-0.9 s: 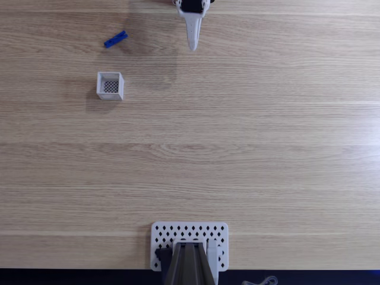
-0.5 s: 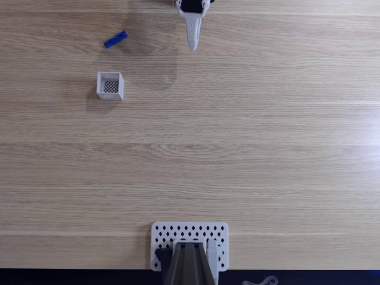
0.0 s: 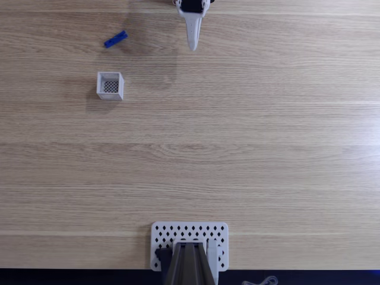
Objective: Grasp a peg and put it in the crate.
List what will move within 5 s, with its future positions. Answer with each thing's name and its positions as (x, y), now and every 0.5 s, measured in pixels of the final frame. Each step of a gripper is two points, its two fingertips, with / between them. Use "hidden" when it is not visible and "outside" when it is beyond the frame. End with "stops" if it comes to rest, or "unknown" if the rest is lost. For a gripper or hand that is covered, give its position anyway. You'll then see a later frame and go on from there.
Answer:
gripper: (196, 44)/(196, 44) (196, 44)/(196, 44) (196, 43)/(196, 43) (168, 50)/(168, 50) (113, 38)/(113, 38) (112, 30)/(112, 30) (115, 33)/(115, 33) (114, 37)/(115, 39) (113, 37)/(117, 44) stops

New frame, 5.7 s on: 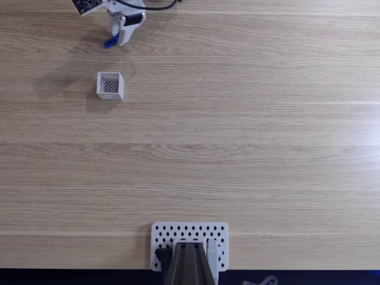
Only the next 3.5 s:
blue peg: (115, 40) (112, 50) (109, 61) (105, 71) (101, 81) (109, 88) stops
gripper: (116, 36)/(120, 42) (118, 36)/(119, 38) (96, 52)/(98, 53) (110, 72)/(112, 73) (105, 79)/(107, 80) (106, 80)/(115, 86) (101, 76)/(102, 76) (133, 71)/(133, 71)

